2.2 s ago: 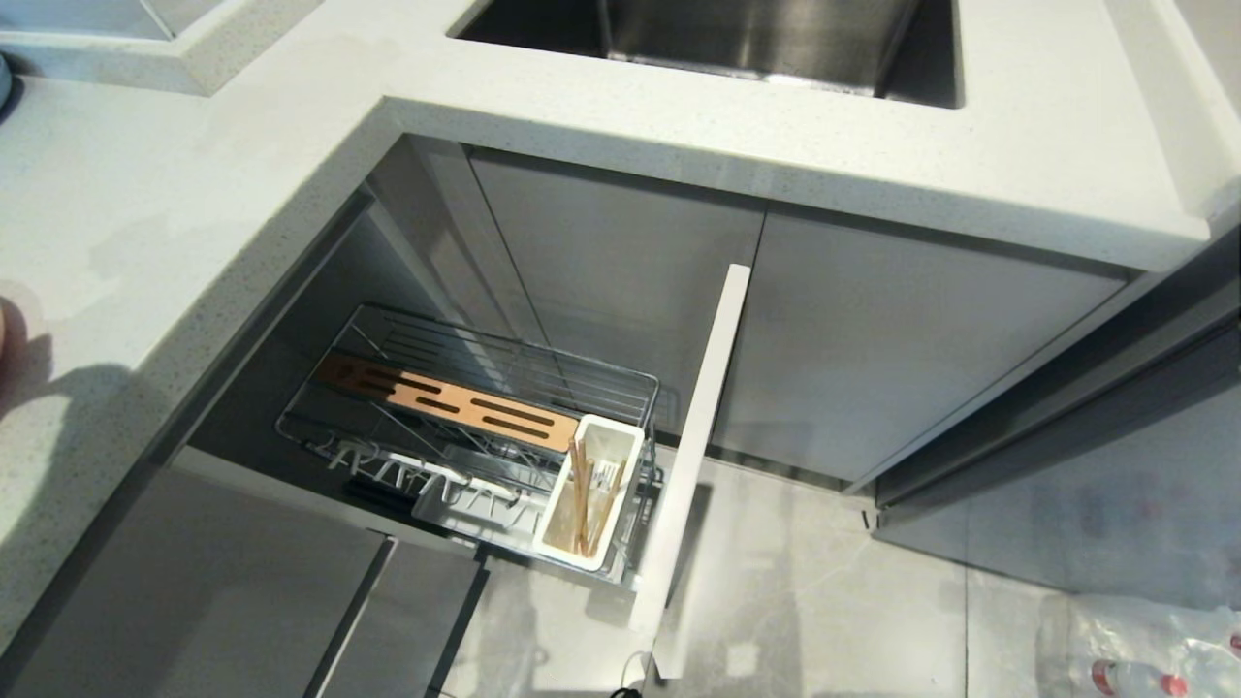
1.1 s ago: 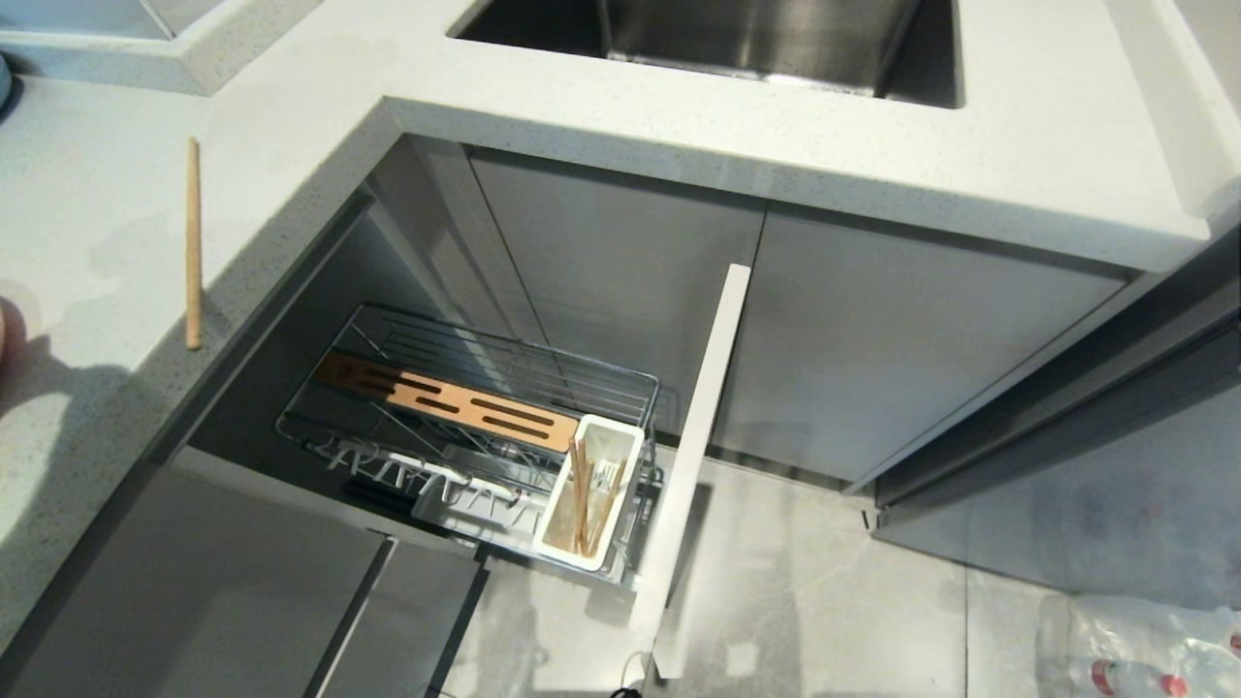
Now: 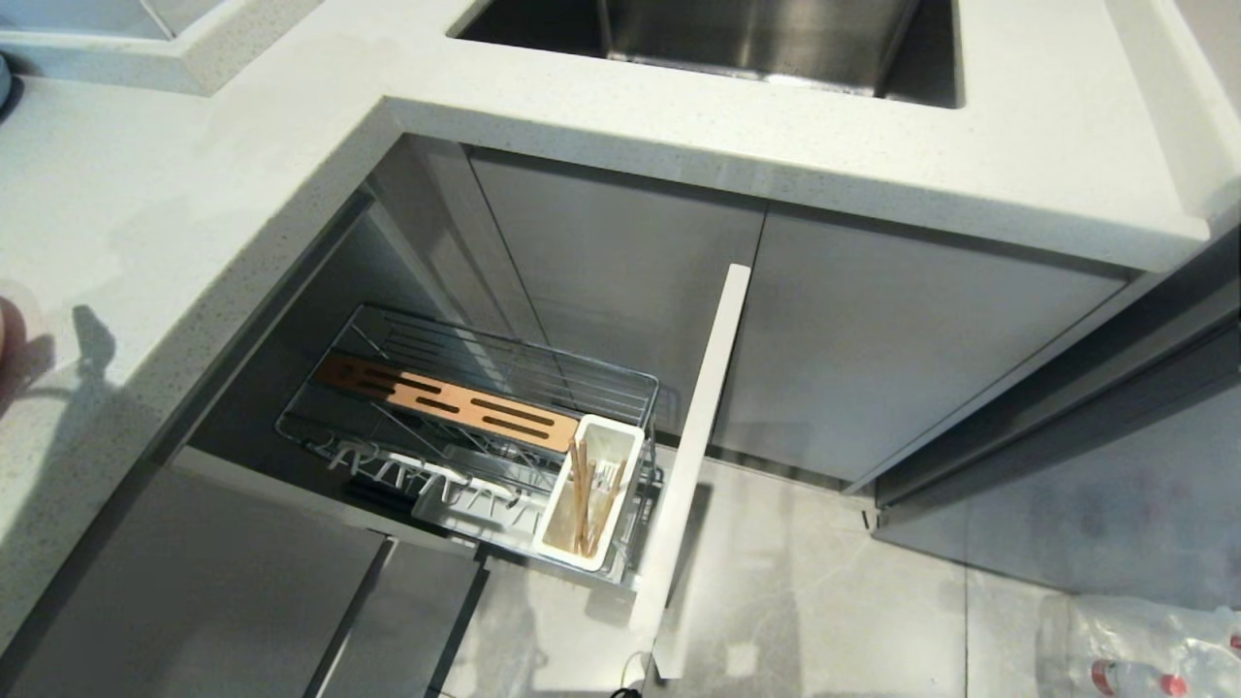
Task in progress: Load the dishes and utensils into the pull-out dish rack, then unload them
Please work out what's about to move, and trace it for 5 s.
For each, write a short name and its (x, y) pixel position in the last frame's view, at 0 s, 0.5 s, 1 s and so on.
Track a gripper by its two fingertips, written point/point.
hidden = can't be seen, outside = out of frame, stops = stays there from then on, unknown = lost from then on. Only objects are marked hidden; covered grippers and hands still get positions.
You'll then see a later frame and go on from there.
pull-out dish rack drawer: (514, 450) (514, 450) (514, 450) (514, 450) (514, 450) (514, 450) (514, 450) (491, 443) (453, 430) (419, 416) (395, 400)
robot's left gripper: outside outside outside outside (500, 375)/(502, 373) (719, 532)/(723, 533) (729, 552)/(731, 552) (681, 502)/(684, 502) (630, 459)/(633, 459) (549, 424)/(552, 425) (461, 403)/(464, 403)

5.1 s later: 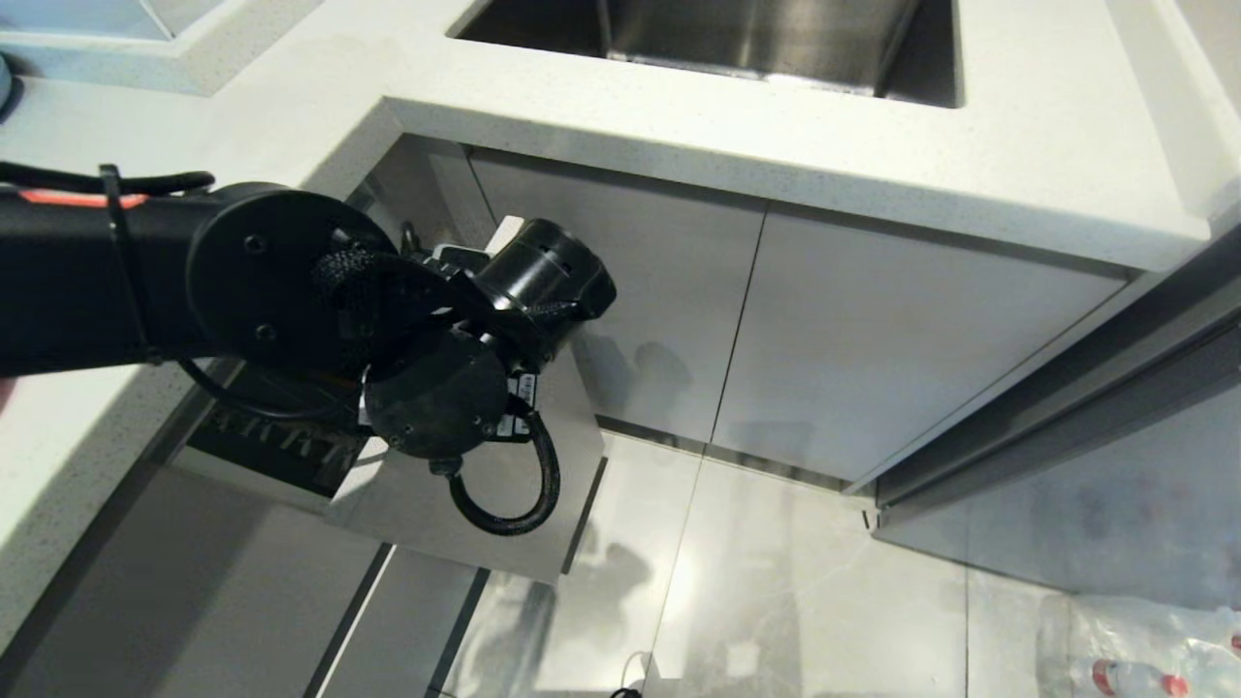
pull-out dish rack drawer: (392, 397) (381, 392) (371, 386) stops
robot's left gripper: (452, 400)/(455, 401) (361, 376)/(365, 376) (341, 366)/(344, 366) (328, 322)/(332, 322) outside outside outside outside outside outside outside

